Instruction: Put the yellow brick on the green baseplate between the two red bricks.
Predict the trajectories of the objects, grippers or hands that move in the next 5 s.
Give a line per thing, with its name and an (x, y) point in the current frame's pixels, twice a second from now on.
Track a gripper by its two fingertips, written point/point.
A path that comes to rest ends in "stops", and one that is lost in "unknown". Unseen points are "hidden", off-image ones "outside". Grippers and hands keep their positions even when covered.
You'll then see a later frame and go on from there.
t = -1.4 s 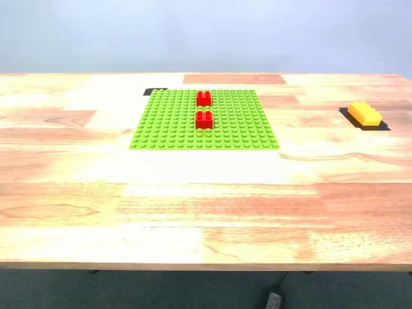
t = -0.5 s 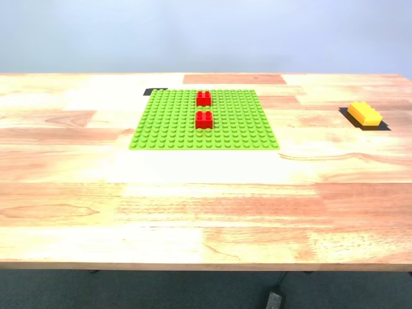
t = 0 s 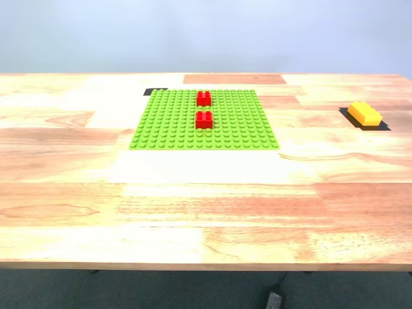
yellow brick: (364, 114) (364, 114) (364, 114) (364, 114) (364, 114) (361, 113) (320, 42) (276, 16) (229, 58) (209, 85) (206, 98)
gripper: outside outside outside (357, 92)/(388, 93) (349, 117)/(380, 115) (353, 115)/(371, 110) outside outside (211, 81)/(212, 75) (210, 91)/(211, 85) (208, 104)/(208, 97)

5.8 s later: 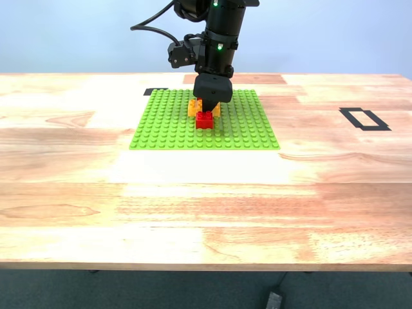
gripper: (205, 114)/(206, 106) (205, 115)/(206, 106) (202, 95)/(202, 88) (202, 90)/(202, 86) (202, 96)/(202, 93) (202, 105)/(203, 102) (203, 106)/(203, 103) (203, 106)/(203, 103) outside outside outside

